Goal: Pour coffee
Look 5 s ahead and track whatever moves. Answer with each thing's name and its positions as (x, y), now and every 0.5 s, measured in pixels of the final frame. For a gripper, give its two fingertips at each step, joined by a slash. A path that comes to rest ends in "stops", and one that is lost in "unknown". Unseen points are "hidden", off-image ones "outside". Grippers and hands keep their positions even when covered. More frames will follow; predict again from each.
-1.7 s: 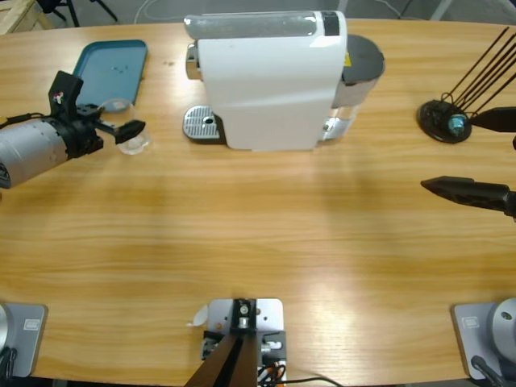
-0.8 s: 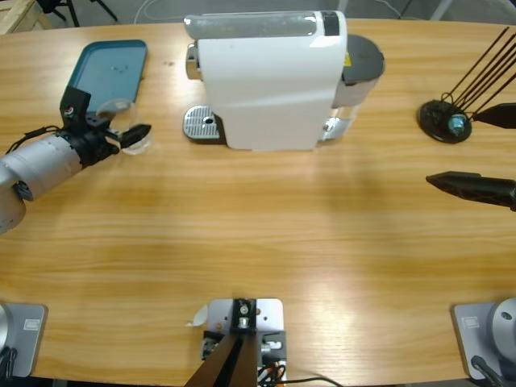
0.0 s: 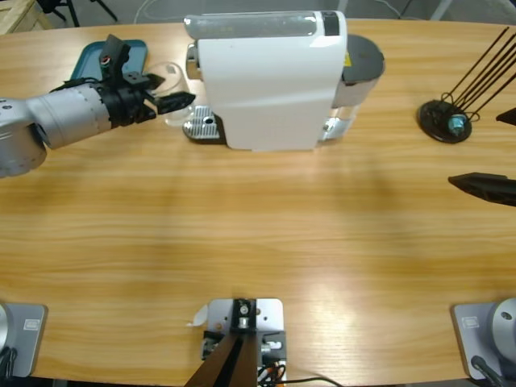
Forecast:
clear plastic cup: (170, 94) (180, 100) (189, 105) (193, 108) stops
left gripper: (196, 96)/(166, 79) (204, 105)/(175, 86) (212, 113)/(185, 94) (214, 119)/(186, 96) (179, 144)/(149, 117) (139, 159)/(107, 134) (108, 161)/(75, 140) stops
right gripper: (447, 179)/(495, 119) (449, 180)/(497, 120) (452, 182)/(498, 121) (452, 183)/(498, 122) (456, 187)/(500, 123) (435, 132)/(463, 90) (396, 35)/(400, 31) (358, 7)/(360, 4) (332, 8)/(334, 5) (328, 8)/(329, 5) (327, 9)/(328, 6)

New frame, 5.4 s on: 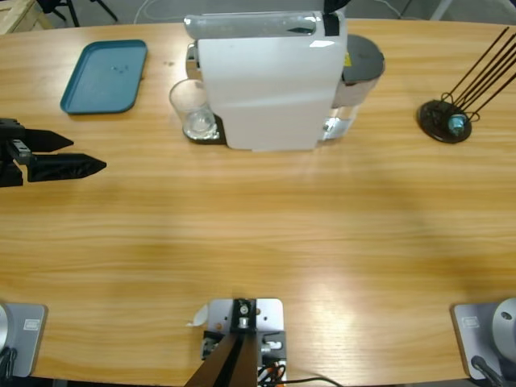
left gripper: (107, 164)/(75, 143) (107, 164)/(75, 143) (108, 164)/(75, 142) (108, 164)/(75, 142) (108, 164)/(76, 141) (108, 165)/(76, 138) (105, 161)/(73, 130) (99, 163)/(68, 121) (97, 157)/(64, 113) (100, 152)/(65, 110) (103, 151)/(68, 110)
right gripper: (324, 13)/(325, 9) outside outside outside outside (396, 50)/(406, 33) (458, 163)/(504, 101) (452, 172)/(499, 115) (452, 172)/(499, 117) stops

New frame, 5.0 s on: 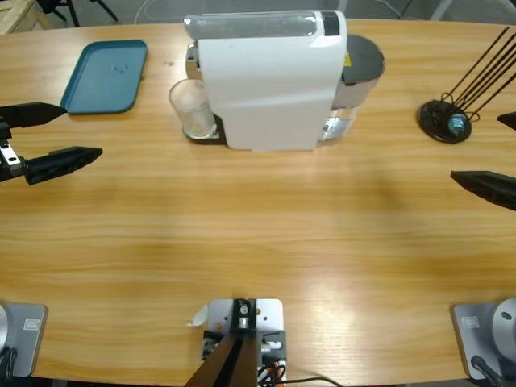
clear plastic cup: (193, 109) (193, 109) (193, 109) (193, 109) (193, 109) (193, 109) (193, 109) (193, 109) (193, 109) (193, 109) (153, 96)
left gripper: (103, 151)/(68, 110) (103, 150)/(68, 110) (101, 145)/(63, 108) (105, 132)/(64, 101) (137, 121)/(99, 94) (180, 114)/(150, 87) (197, 113)/(168, 89) (210, 112)/(183, 90) (213, 110)/(189, 89) (213, 110)/(191, 91) (171, 93)/(144, 80)

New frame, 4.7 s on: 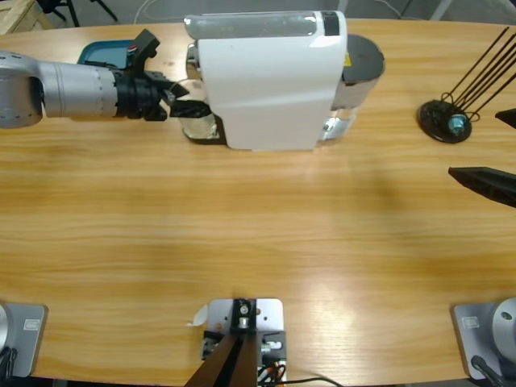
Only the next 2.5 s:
clear plastic cup: (193, 109) (127, 88) (81, 80) (87, 79) (92, 80) (94, 81)
left gripper: (212, 110)/(190, 92) (143, 81)/(114, 72) (95, 67)/(73, 62) (103, 69)/(81, 63) (98, 61)/(79, 54) (89, 52)/(74, 46)

